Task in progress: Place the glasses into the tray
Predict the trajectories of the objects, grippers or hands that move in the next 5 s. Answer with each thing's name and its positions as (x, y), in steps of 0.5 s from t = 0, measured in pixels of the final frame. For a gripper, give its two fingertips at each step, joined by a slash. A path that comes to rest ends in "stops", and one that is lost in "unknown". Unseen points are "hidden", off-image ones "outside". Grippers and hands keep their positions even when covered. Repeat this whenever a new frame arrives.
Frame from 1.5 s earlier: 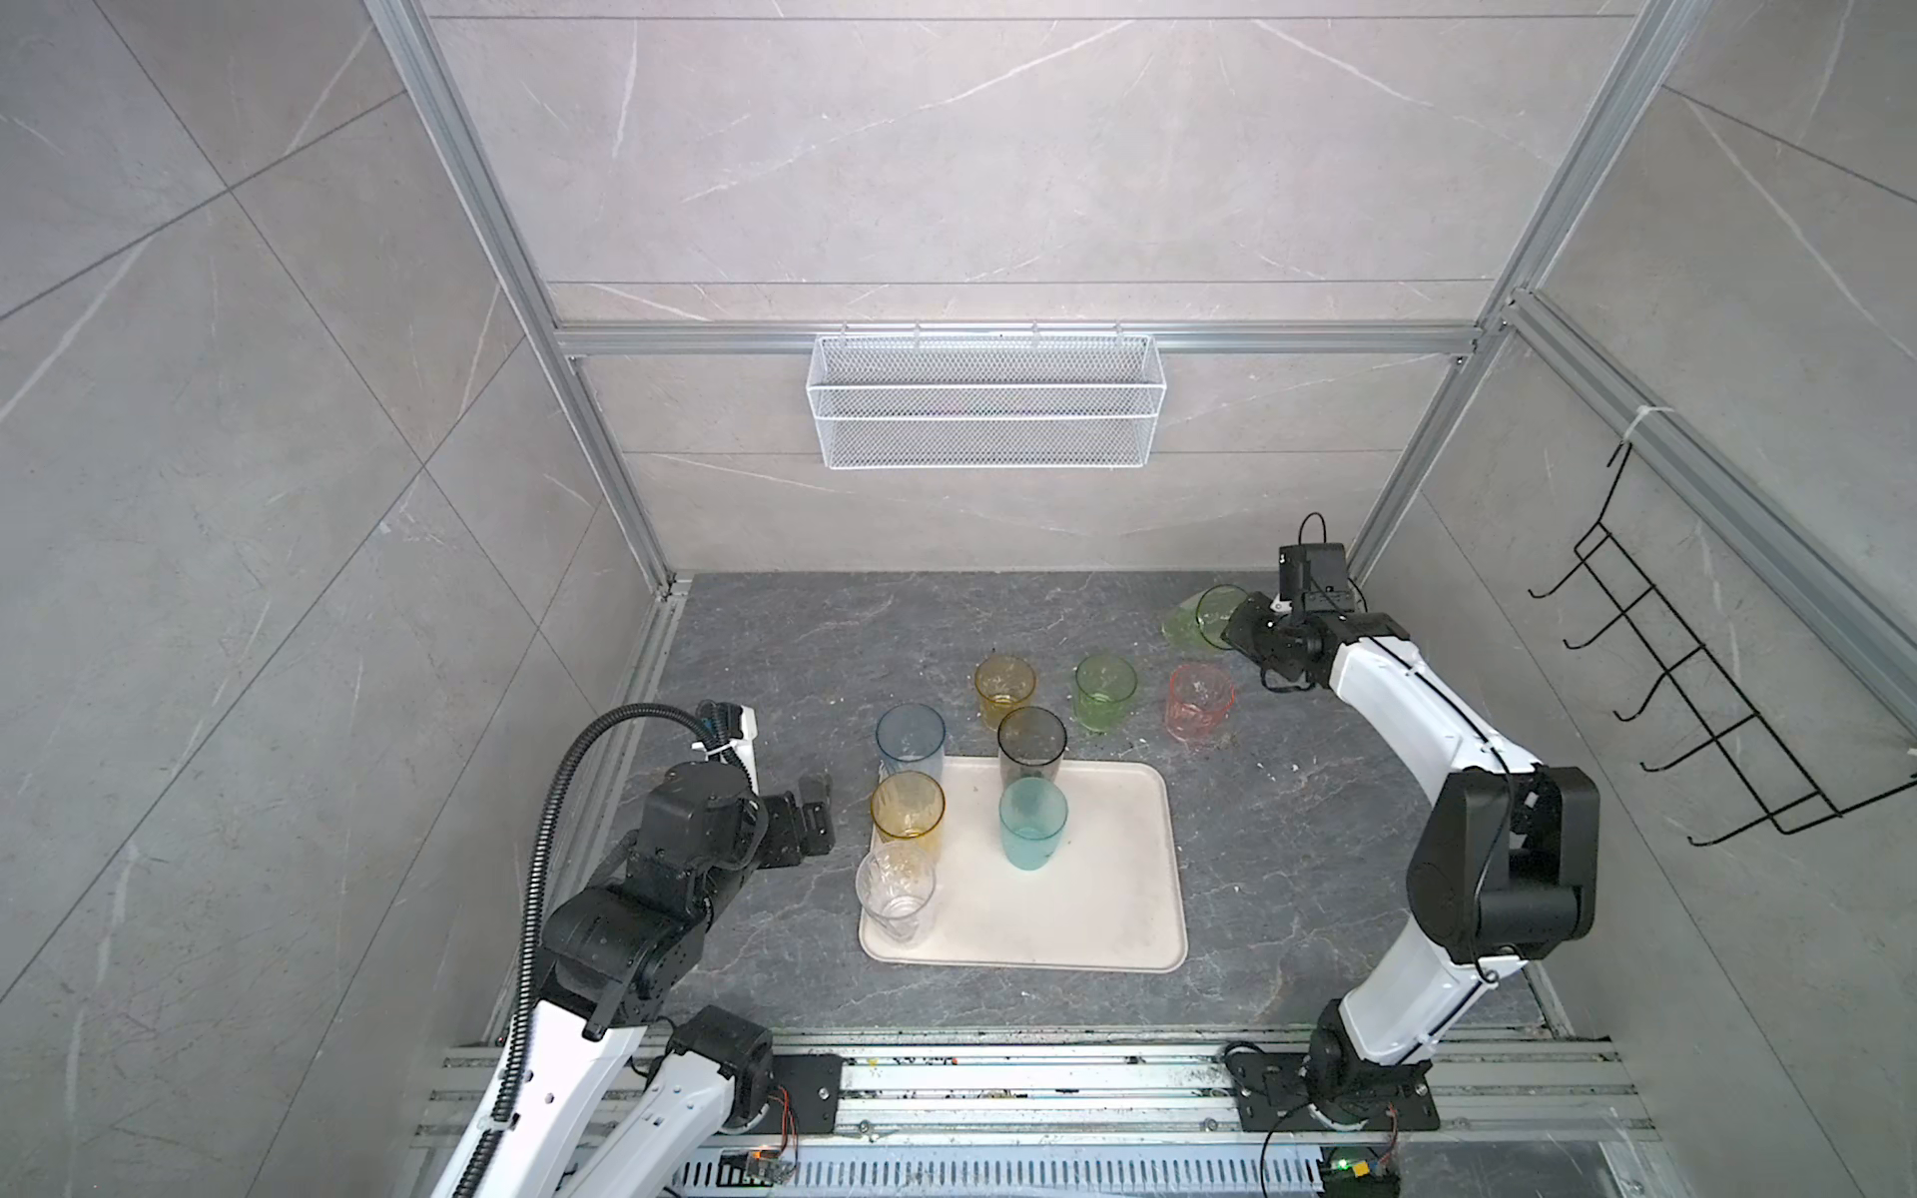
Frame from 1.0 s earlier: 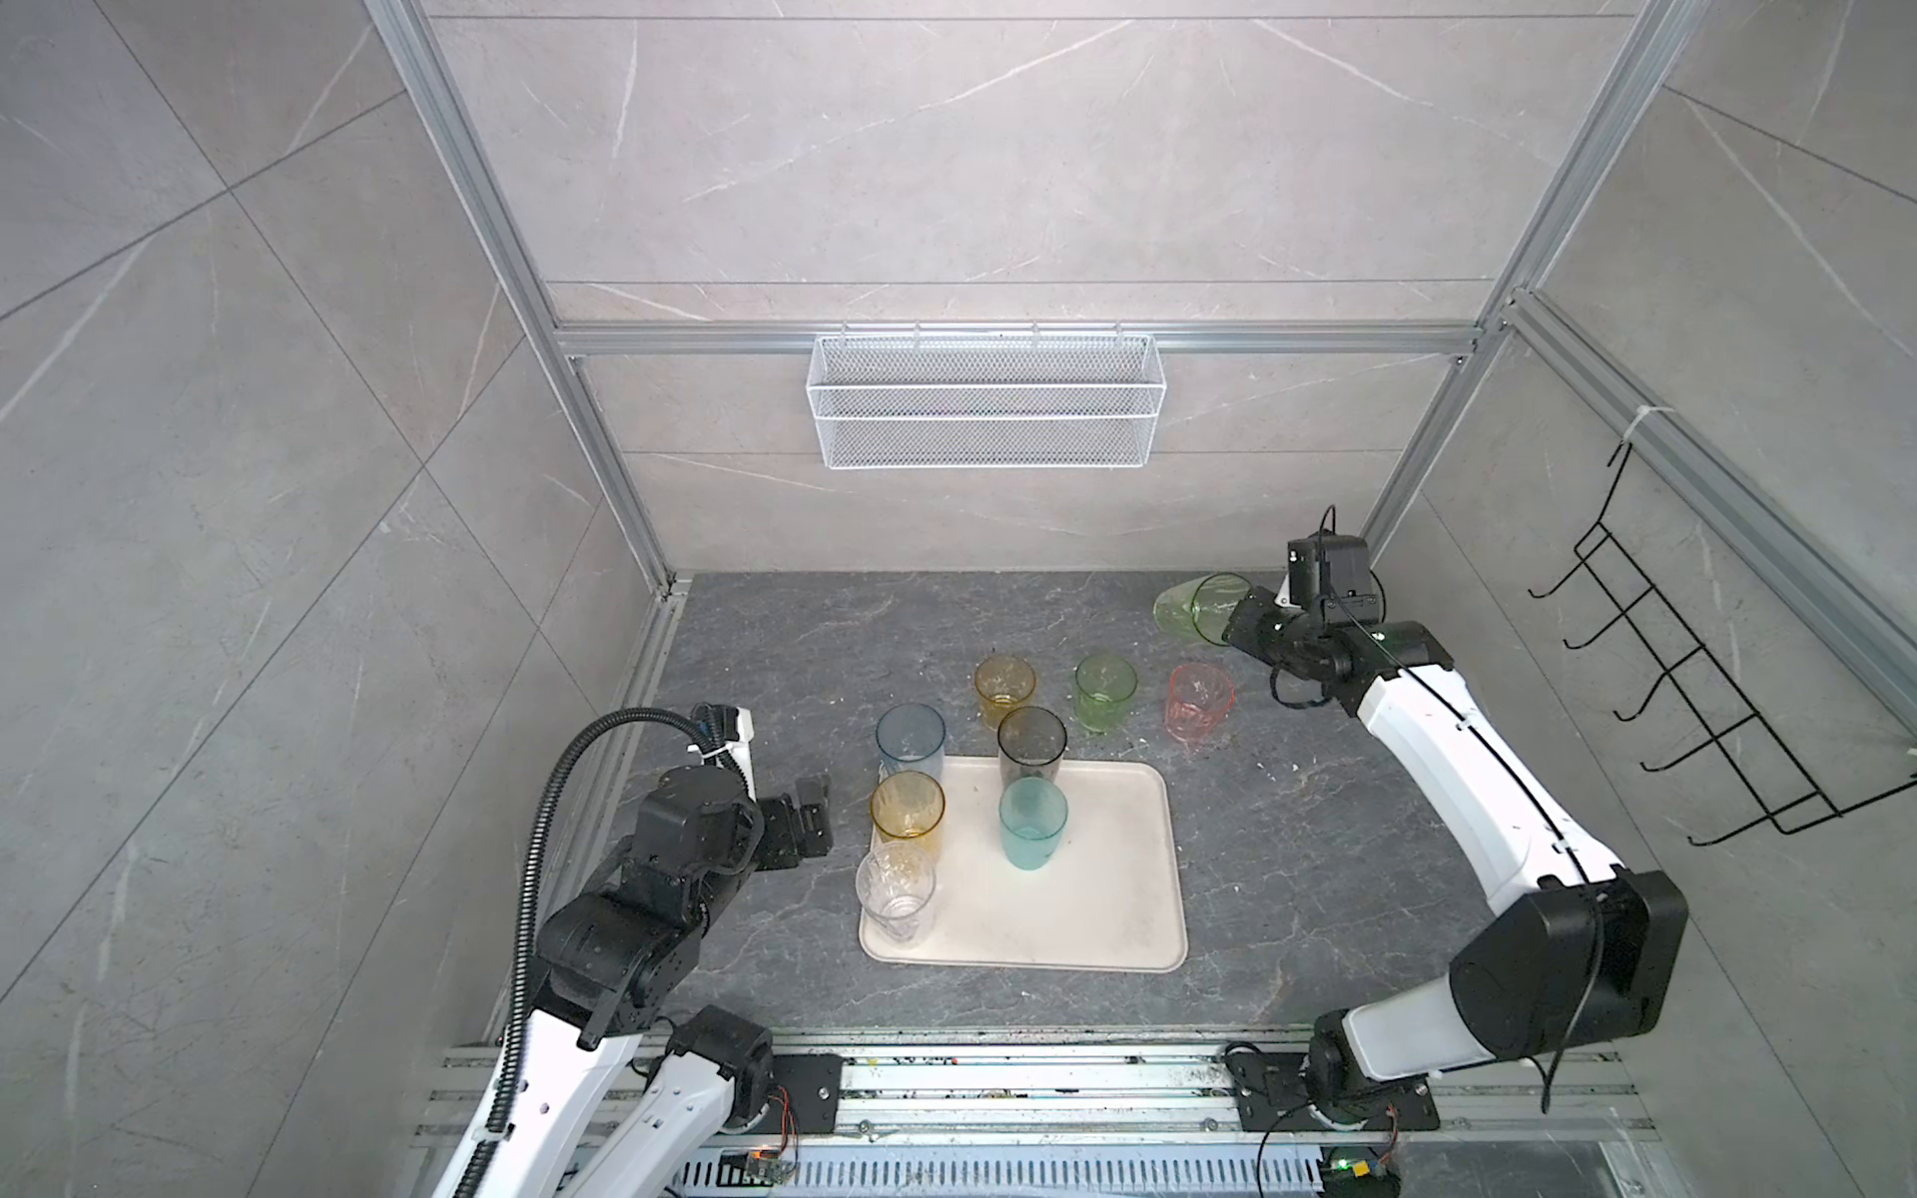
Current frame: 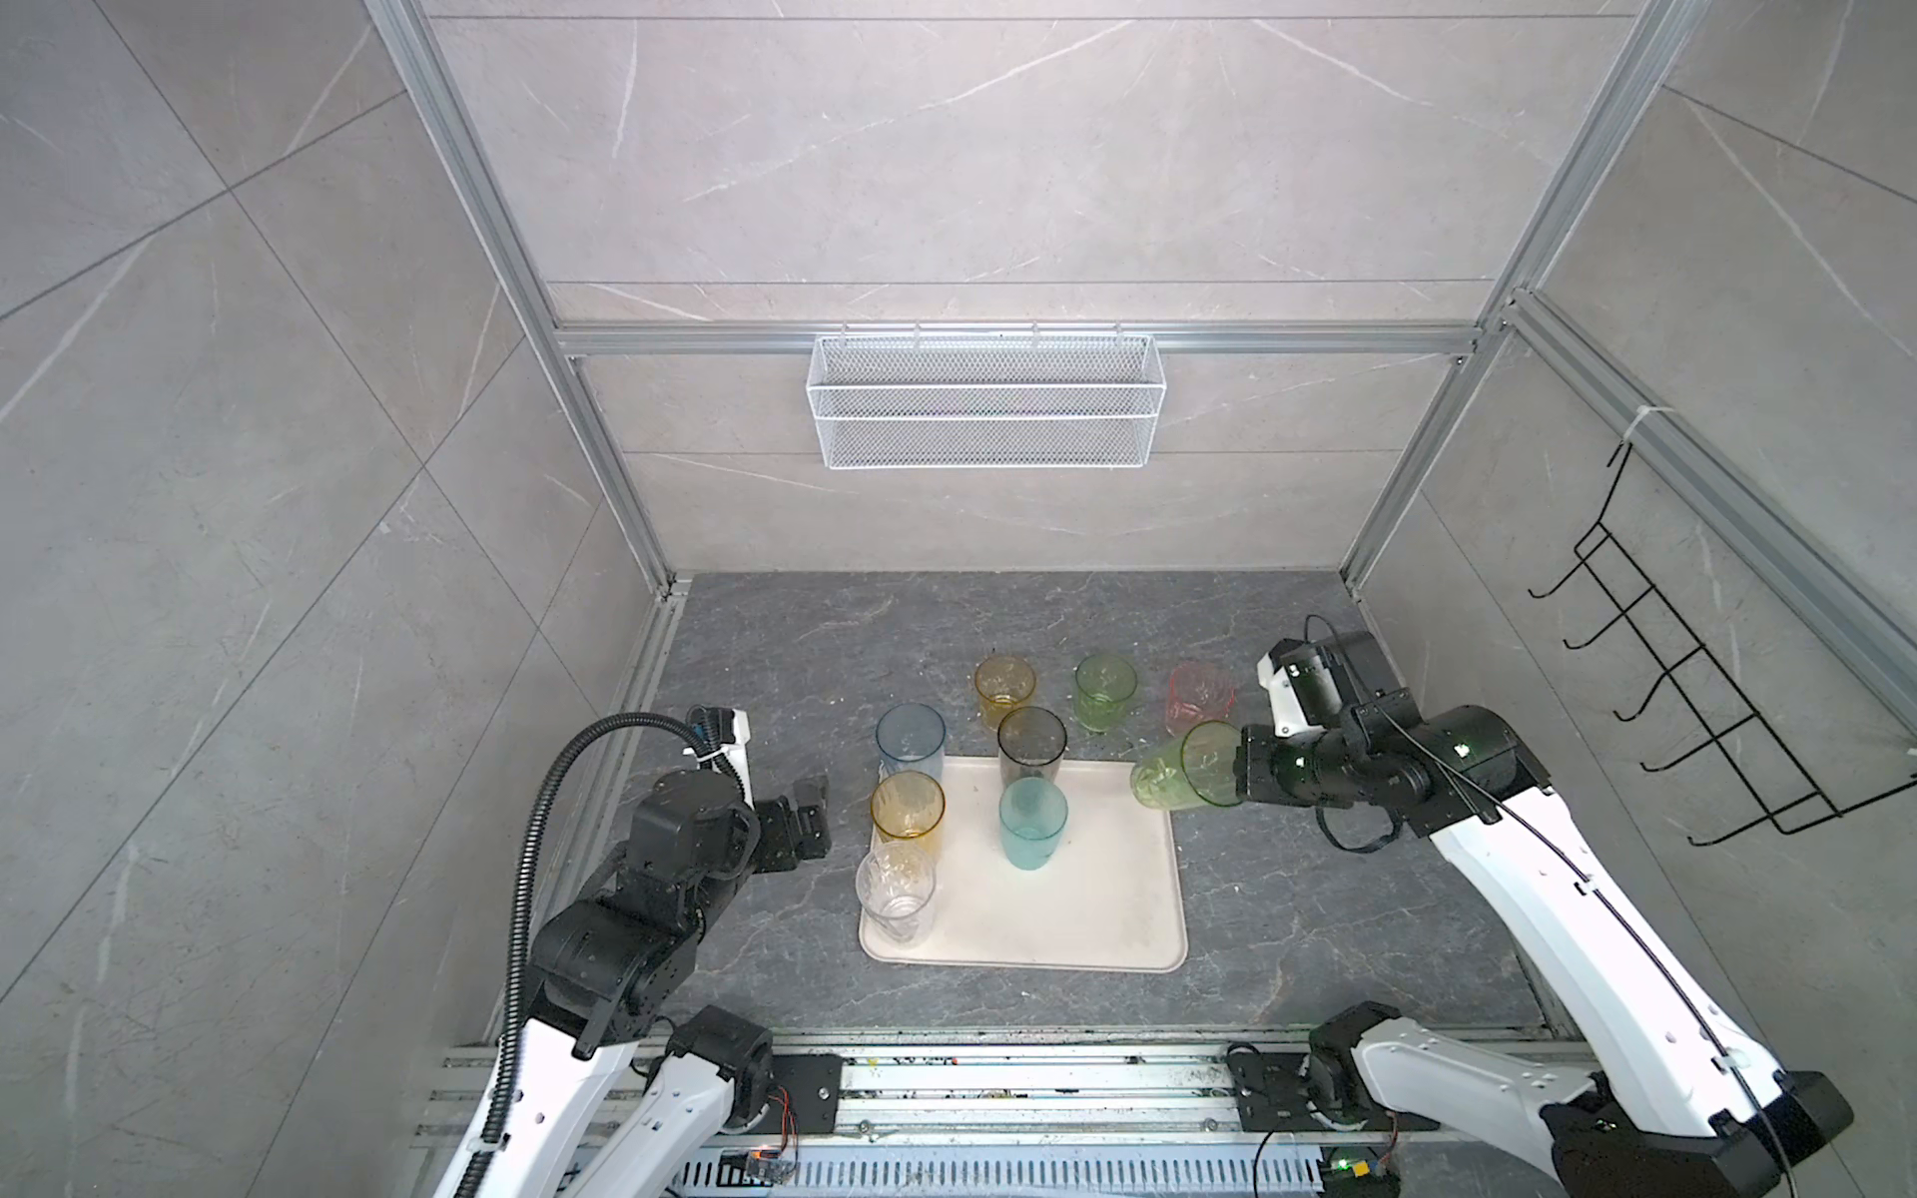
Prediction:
tall green glass: (1192, 767) (1162, 819) (1132, 872) (1096, 897) (1054, 904) (1039, 904) stops
robot's right gripper: (1237, 768)/(1242, 769) (1216, 830)/(1220, 830) (1166, 873)/(1170, 872) (1122, 888)/(1126, 887) (1086, 889)/(1090, 888) (1069, 889)/(1073, 888) (1070, 890)/(1073, 889) (1068, 892)/(1072, 890) (1057, 889)/(1076, 882) (1032, 844)/(1064, 832) (1036, 725)/(1074, 714)

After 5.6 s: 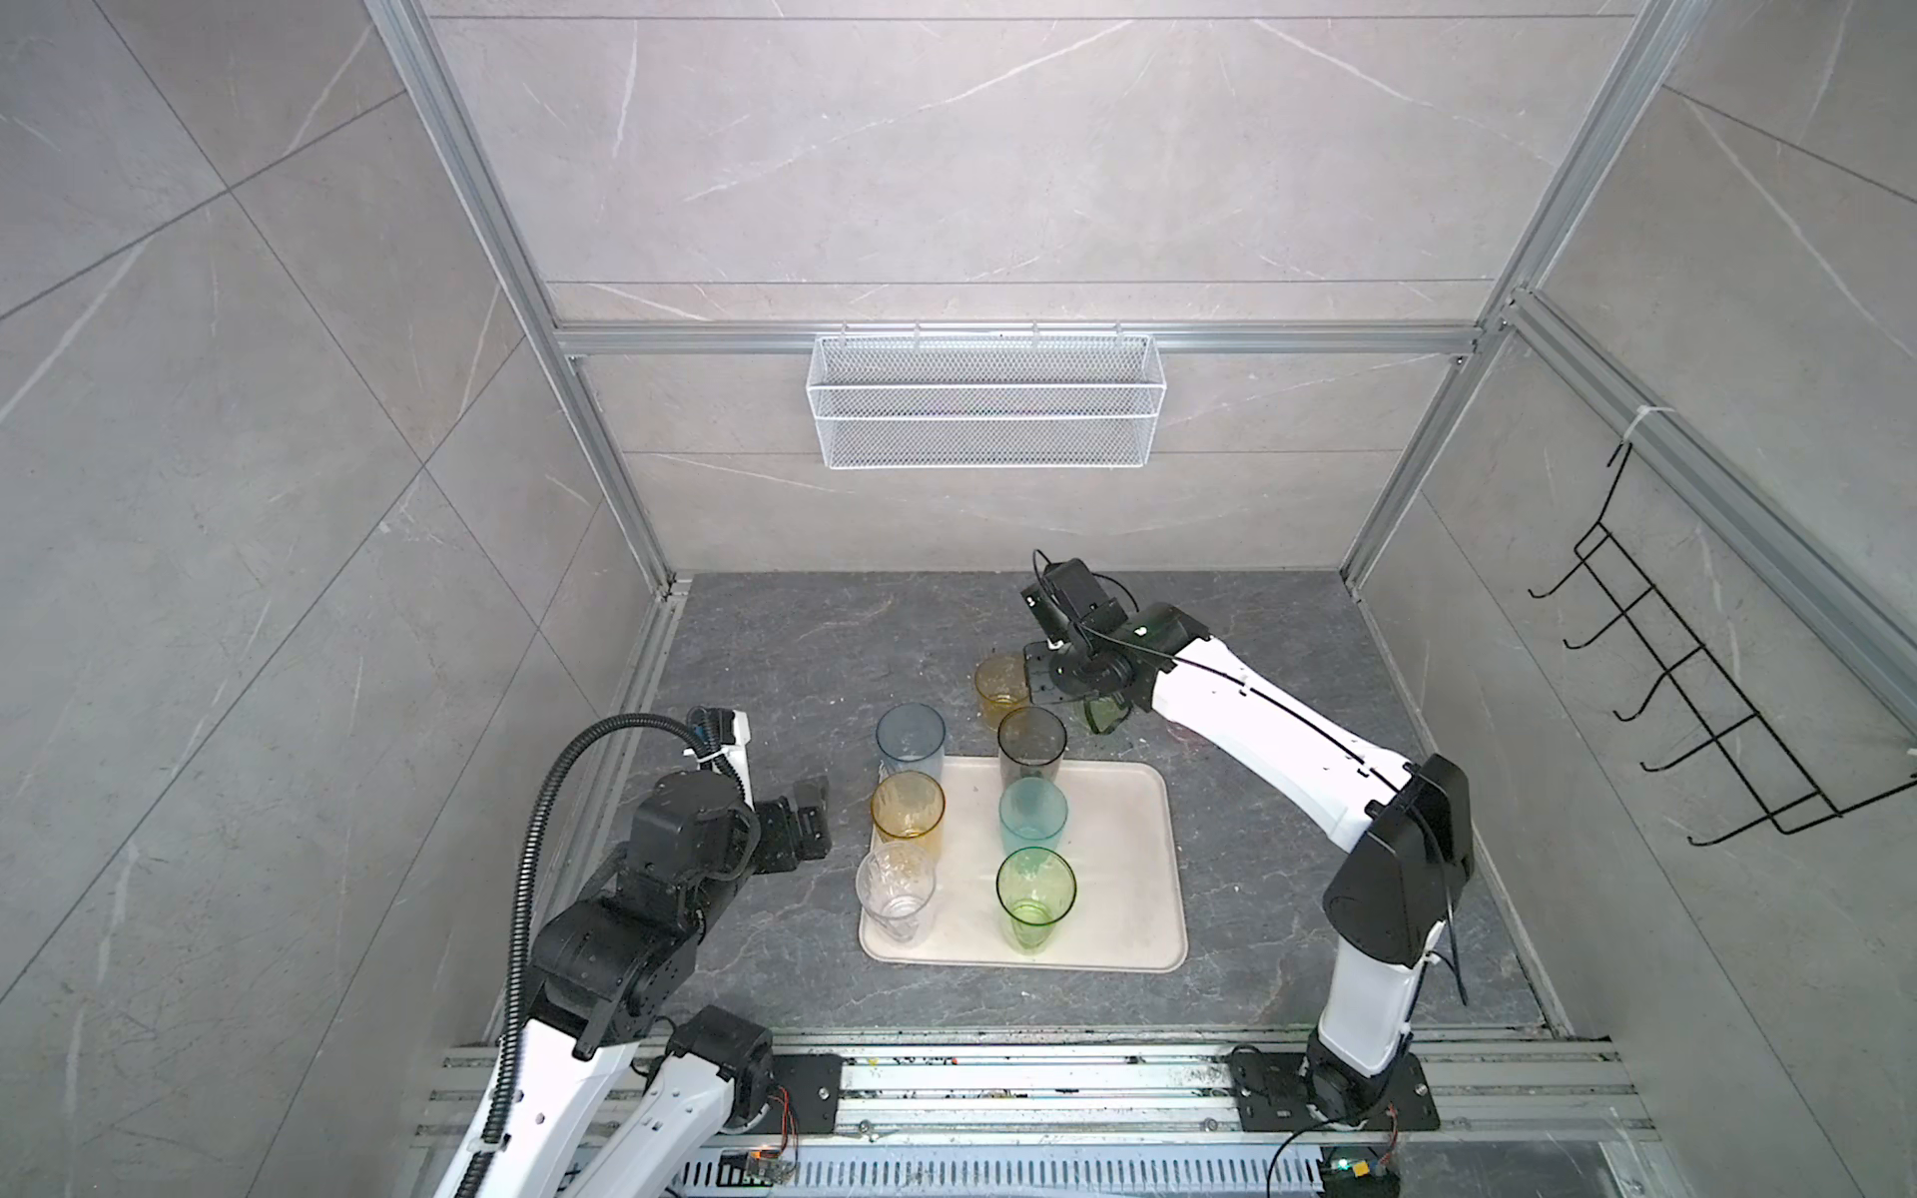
robot's right gripper: (1033, 674)/(1067, 670) (1026, 663)/(1058, 660) (1009, 662)/(1045, 658) (1003, 658)/(1040, 652) (1001, 664)/(1038, 658) (1002, 676)/(1036, 670) (1005, 676)/(1030, 672) stops

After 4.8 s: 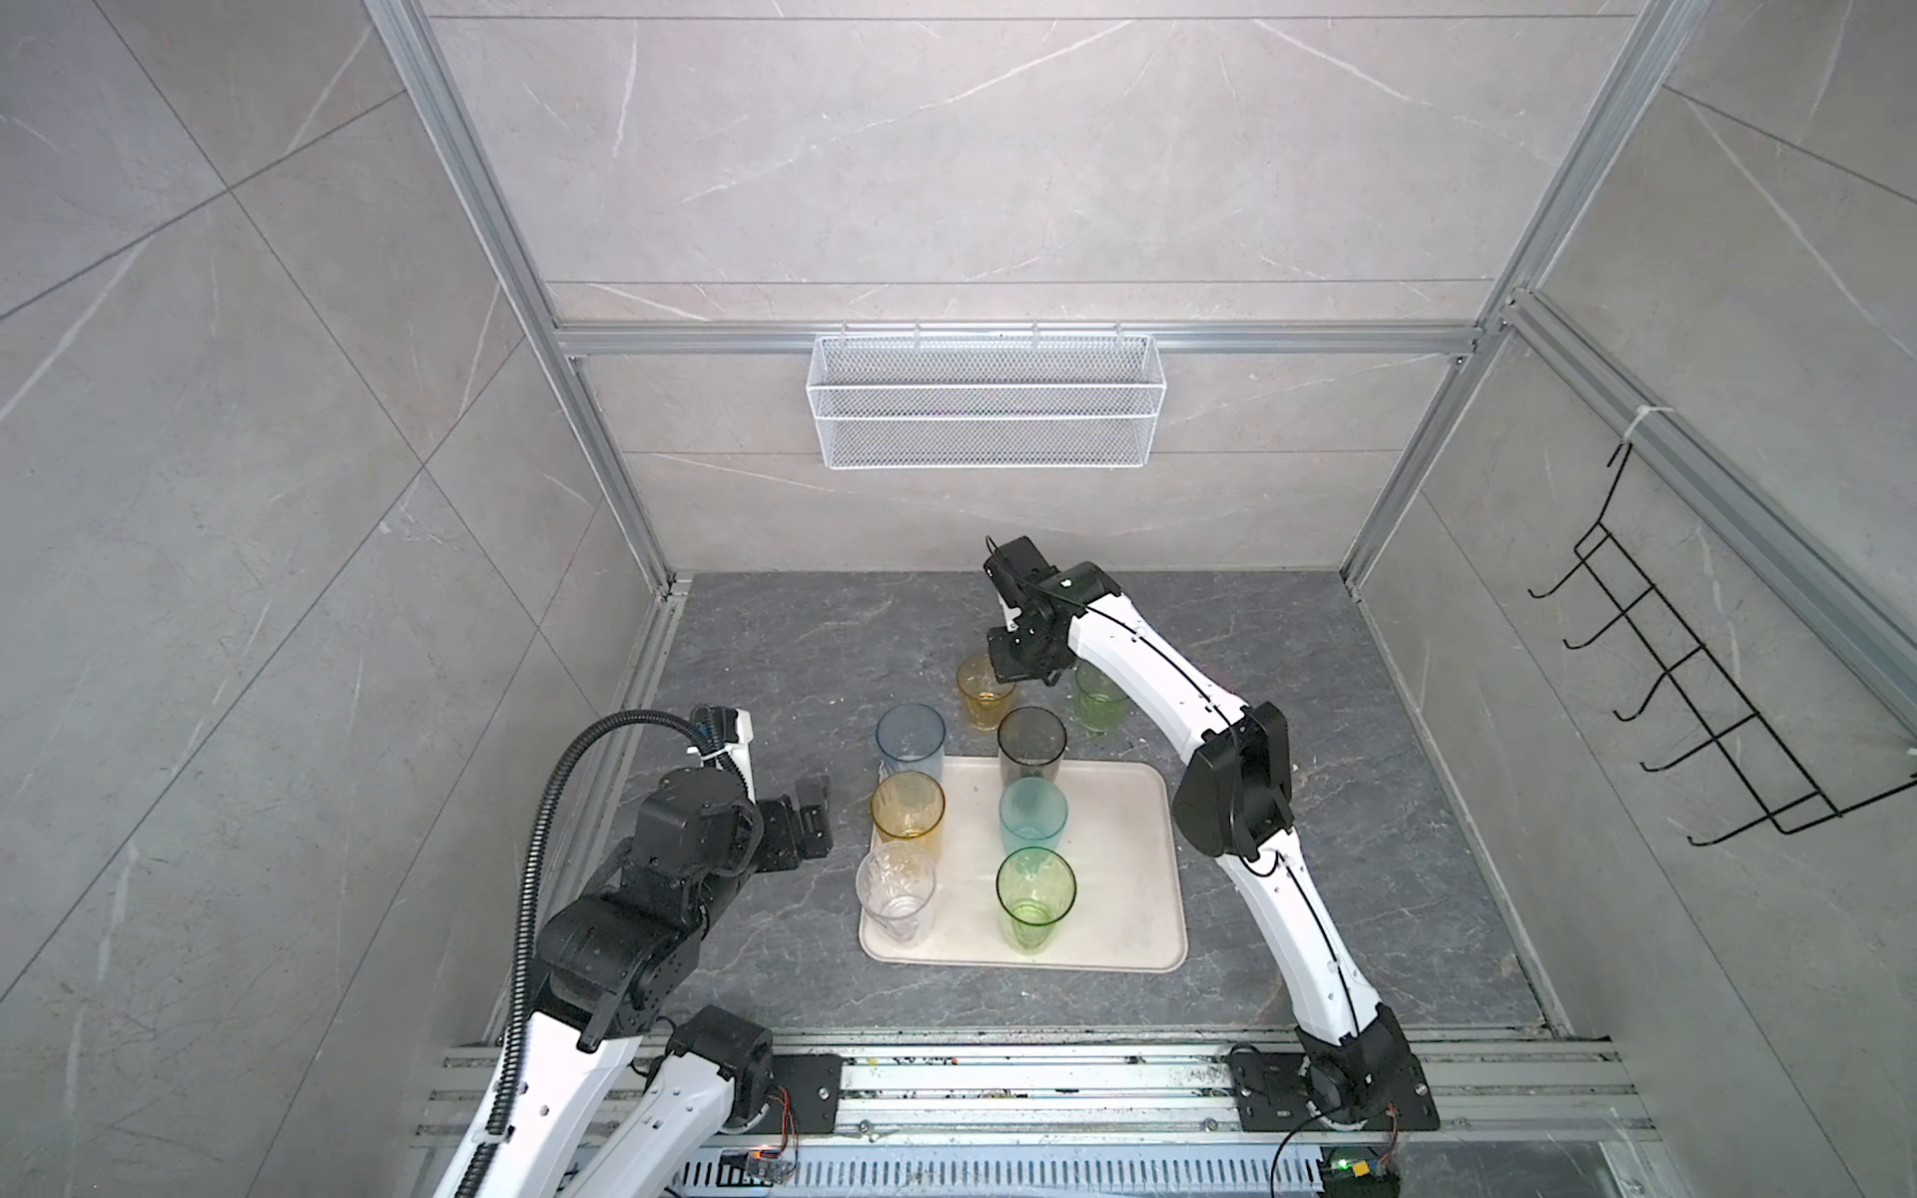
short amber glass: (986, 689) (987, 688) (988, 687) (991, 686) (1019, 656) (1066, 656) (1135, 695) (1138, 755) (1132, 764) stops
robot's left gripper: (738, 793)/(827, 784) (738, 793)/(827, 784) (738, 793)/(827, 784) (738, 793)/(827, 784) (738, 793)/(828, 783) (744, 783)/(831, 767) (740, 762)/(826, 740) (721, 760)/(808, 733) stops
robot's right gripper: (1013, 670)/(1016, 669) (1007, 674)/(1018, 673) (1011, 677)/(1014, 676) (1018, 671)/(1020, 671) (1045, 631)/(1047, 631) (1101, 642)/(1104, 642) (1170, 682)/(1172, 681) (1170, 746)/(1172, 746) (1164, 758)/(1167, 758) stops

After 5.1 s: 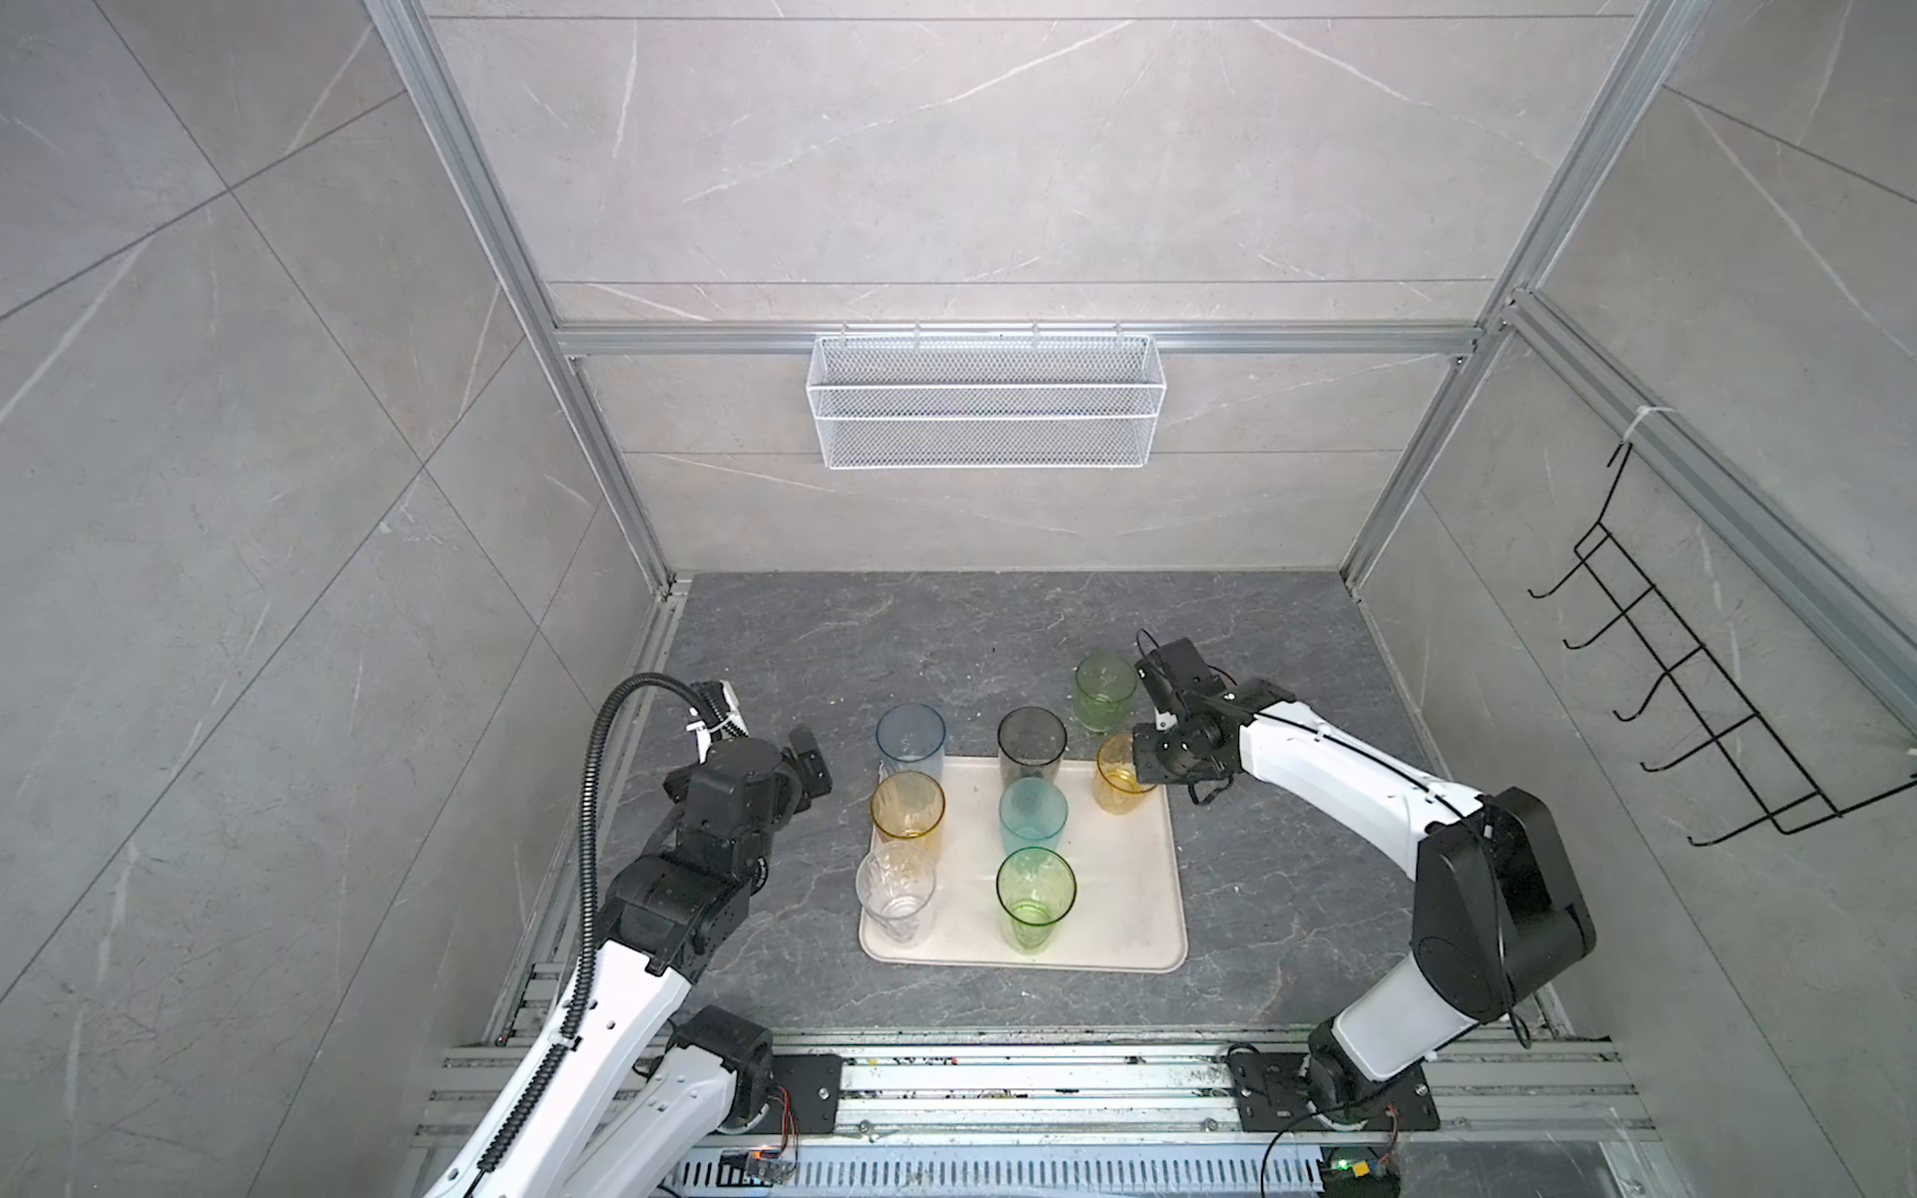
robot's right gripper: (1156, 765)/(1160, 765) (1148, 766)/(1169, 766) (1149, 735)/(1179, 736) (1138, 688)/(1169, 690) (1130, 668)/(1158, 670) (1116, 668)/(1144, 671) (1109, 673)/(1137, 676) (1108, 676)/(1135, 679) stops

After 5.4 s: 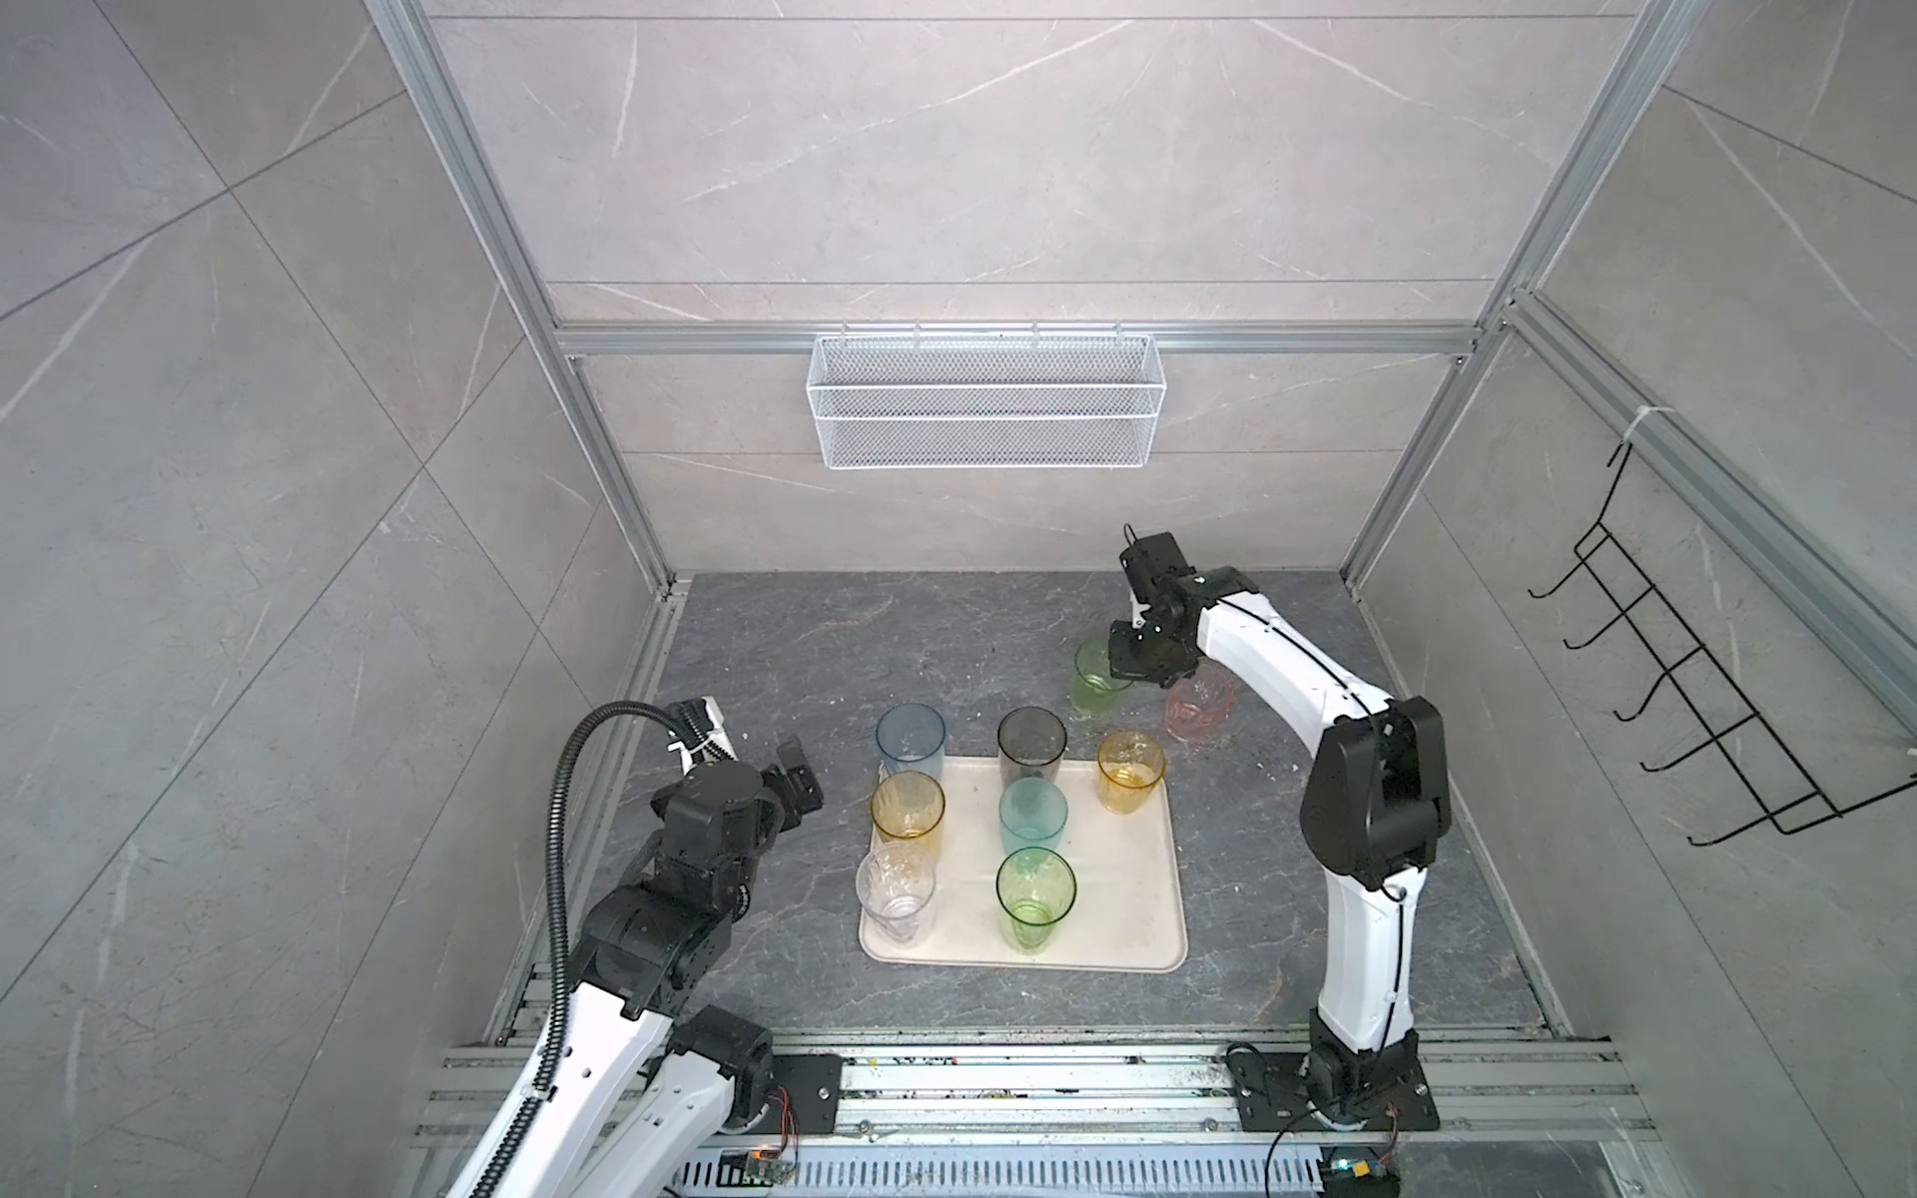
short green glass: (1102, 674) (1136, 676) (1162, 698) (1156, 755) (1146, 820) (1137, 833) stops
robot's right gripper: (1130, 670)/(1132, 670) (1170, 656)/(1173, 656) (1198, 694)/(1201, 694) (1193, 747)/(1196, 747) (1180, 822)/(1183, 821) (1164, 826)/(1167, 825) (1165, 830)/(1168, 829) (1163, 833)/(1166, 833) stops

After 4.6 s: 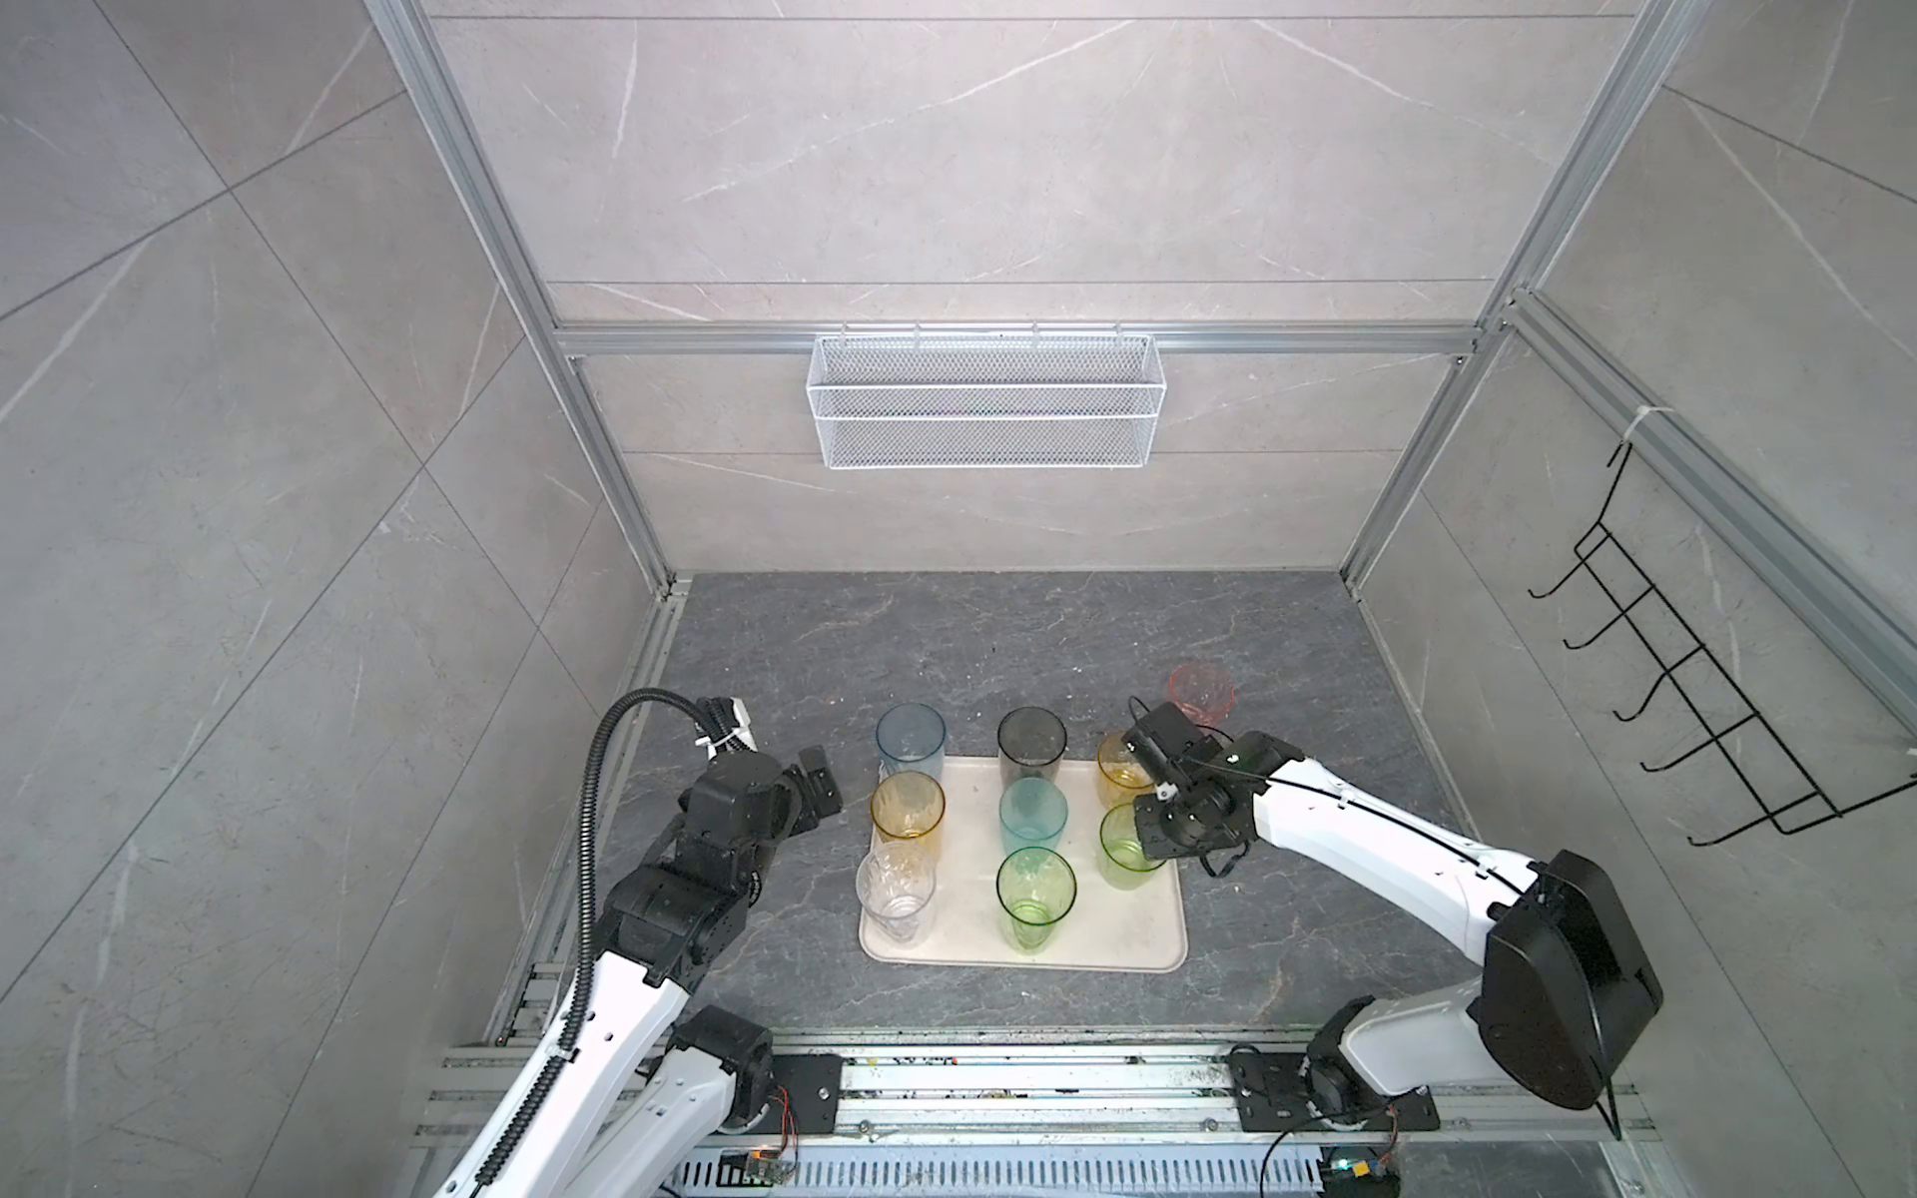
robot's right gripper: (1163, 838)/(1166, 837) (1148, 840)/(1173, 837) (1135, 797)/(1176, 793) (1154, 733)/(1200, 734) (1199, 678)/(1246, 688) (1217, 672)/(1261, 686) (1214, 682)/(1255, 698) (1211, 688)/(1250, 705) (1210, 698)/(1245, 713) stops

